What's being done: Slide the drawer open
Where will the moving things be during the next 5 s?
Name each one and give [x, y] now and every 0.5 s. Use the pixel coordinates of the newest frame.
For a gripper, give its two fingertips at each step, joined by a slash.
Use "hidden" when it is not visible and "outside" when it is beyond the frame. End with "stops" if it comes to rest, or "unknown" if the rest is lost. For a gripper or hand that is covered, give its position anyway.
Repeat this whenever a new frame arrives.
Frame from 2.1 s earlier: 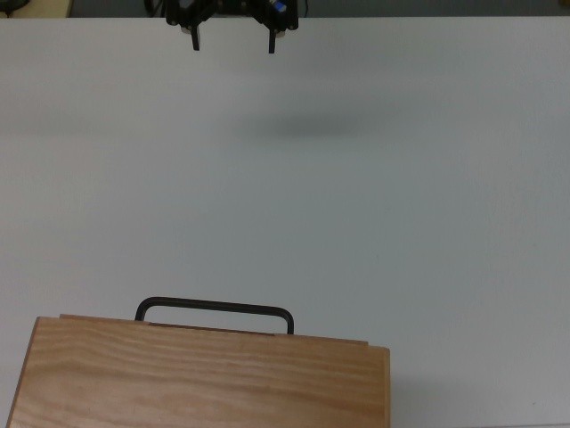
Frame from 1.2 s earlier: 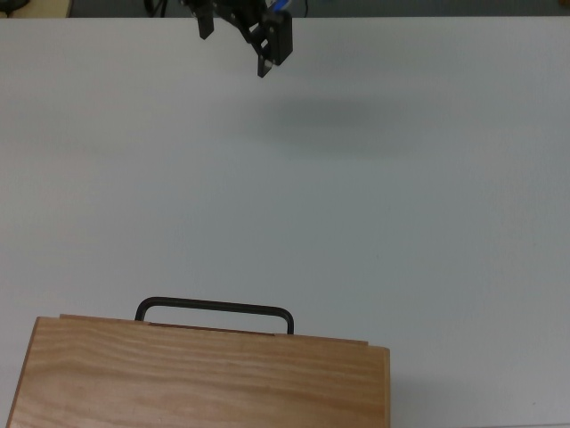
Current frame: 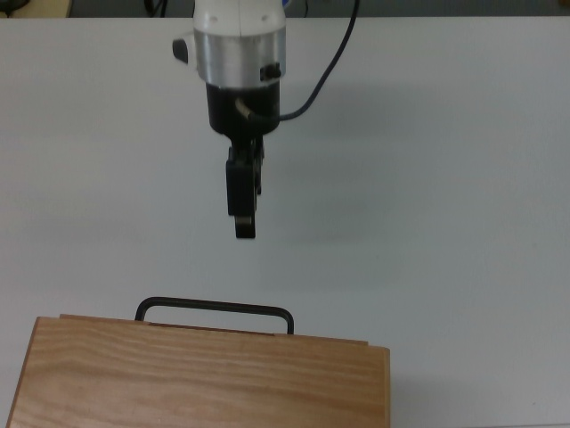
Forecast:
wooden drawer with black handle: [207, 373] [207, 373] [207, 373] [207, 373] [208, 370] [210, 354] [217, 324] [223, 299] [227, 275] [232, 243] [244, 230]
gripper: [248, 193]/[240, 232] [241, 263]/[229, 293] [214, 290]/[197, 312] [218, 316]/[214, 325] [221, 318]/[219, 322] [224, 287]/[222, 292] [231, 232]/[229, 236] [232, 192]/[231, 196] [225, 167]/[223, 173] [224, 132]/[223, 139] [234, 113]/[233, 120]

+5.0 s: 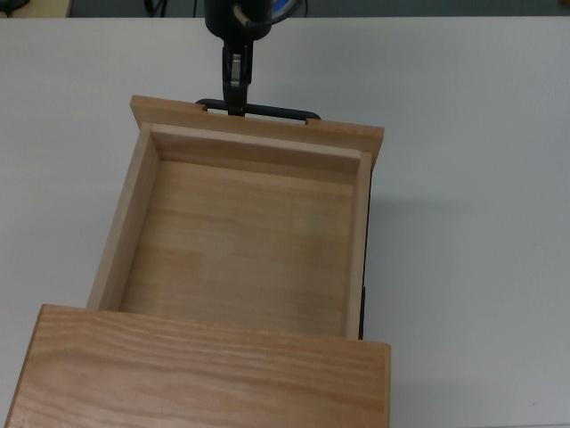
gripper: [234, 113]/[233, 120] [238, 99]/[237, 120] [236, 76]/[237, 115] [225, 46]/[258, 88] [210, 41]/[269, 68] [208, 33]/[272, 44] [204, 32]/[269, 32] [199, 46]/[263, 46] [197, 48]/[262, 47] [191, 43]/[258, 44] [188, 49]/[255, 50]

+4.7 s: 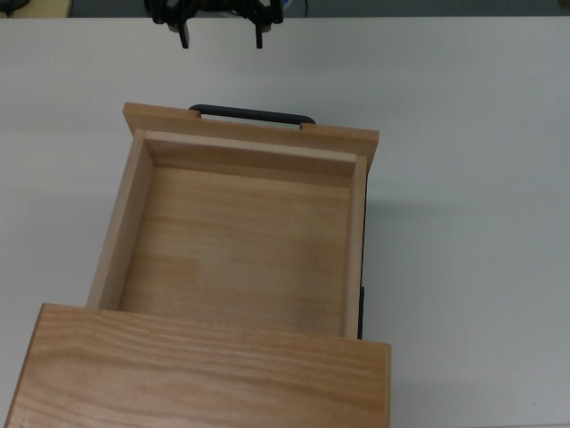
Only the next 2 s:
gripper: [185, 43]/[253, 44] [189, 55]/[255, 56] [190, 63]/[255, 63] stops

